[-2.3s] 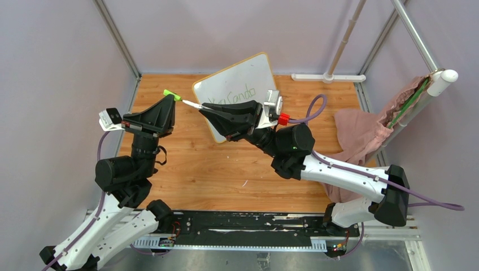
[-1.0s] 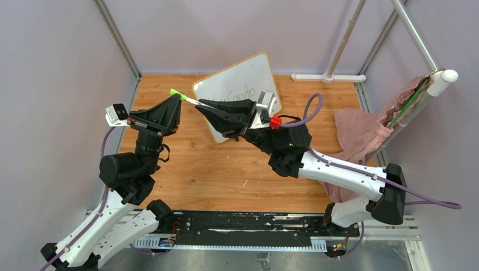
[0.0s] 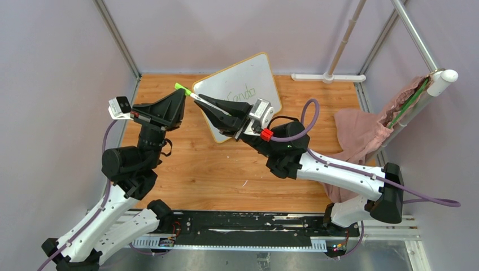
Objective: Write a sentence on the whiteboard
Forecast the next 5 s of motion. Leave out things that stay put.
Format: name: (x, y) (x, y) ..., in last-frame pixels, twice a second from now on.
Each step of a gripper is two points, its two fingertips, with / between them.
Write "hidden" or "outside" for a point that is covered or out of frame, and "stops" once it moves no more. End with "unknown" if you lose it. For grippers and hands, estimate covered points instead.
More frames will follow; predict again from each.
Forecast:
white marker pen: (209, 104) (207, 102) (206, 104) (205, 108) (204, 115) (204, 121) (205, 125) (210, 136) (221, 155) (223, 163) (222, 164)
green marker cap: (183, 89) (182, 87) (180, 89) (179, 95) (182, 101) (186, 105) (188, 107) (196, 116) (215, 134) (219, 141) (219, 144)
robot's left gripper: (188, 89)/(187, 89) (188, 87)/(186, 87) (186, 87)/(184, 88) (186, 95)/(184, 96) (186, 102)/(184, 102) (190, 103)/(189, 103) (191, 105)/(190, 105) (196, 112)/(197, 112) (218, 133)/(218, 134) (221, 141)/(222, 142) (221, 142)/(222, 144)
robot's right gripper: (194, 101)/(196, 98) (192, 98)/(194, 95) (191, 99)/(193, 95) (191, 106)/(193, 103) (192, 115)/(194, 110) (192, 130)/(198, 116) (198, 141)/(206, 121) (230, 145)/(239, 126) (240, 163)/(244, 150) (223, 164)/(226, 154) (221, 164)/(223, 156)

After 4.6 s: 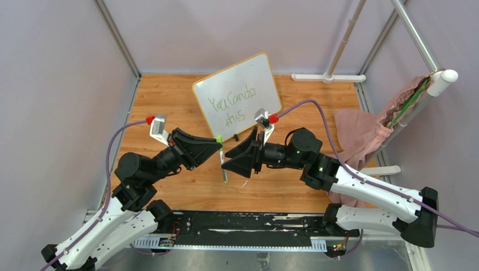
white marker pen: (223, 164) (222, 165) (229, 167) (235, 169) (235, 170) (235, 170) (249, 167) (271, 160) (278, 154) stops
green marker cap: (220, 143) (219, 144) (223, 147) (228, 151) (228, 153) (227, 152) (240, 151) (262, 144) (272, 139) (277, 135) (276, 138)
robot's left gripper: (222, 142)/(222, 143) (221, 142)/(221, 143) (220, 142)/(220, 144) (227, 150)/(228, 160) (234, 155)/(234, 156) (234, 154)/(234, 155) (222, 147)/(231, 157) (190, 143)/(210, 150) (188, 147)/(208, 153) (183, 145)/(204, 154) (183, 145)/(204, 154)
robot's right gripper: (222, 165)/(225, 155) (220, 165)/(222, 158) (219, 166)/(219, 165) (233, 172)/(233, 171) (233, 175)/(234, 173) (229, 168)/(231, 164) (240, 165)/(241, 165) (269, 157)/(270, 156) (277, 146)/(277, 146) (279, 145)/(279, 145) (276, 151)/(277, 151)

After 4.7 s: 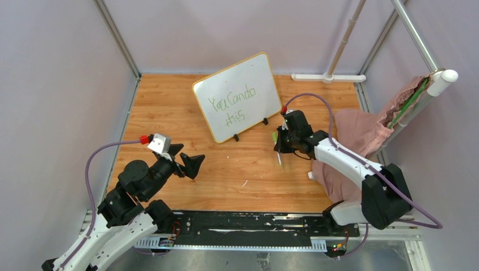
robot's left gripper: (183, 145)/(204, 154) (183, 145)/(204, 154) (183, 145)/(204, 154) (183, 145)/(204, 154) (183, 145)/(204, 154) (183, 145)/(204, 154) (183, 145)/(204, 154) (183, 145)/(205, 154) (185, 146)/(206, 154) (188, 148)/(209, 157) (193, 151)/(214, 158)
robot's right gripper: (276, 148)/(277, 148) (279, 150)/(280, 150) (280, 149)/(280, 149) (280, 151)/(280, 151) (280, 152)/(281, 152) (280, 152)/(282, 153) (279, 154)/(283, 154) (277, 153)/(284, 153) (277, 152)/(286, 153) (277, 151)/(286, 151) (267, 136)/(276, 132)

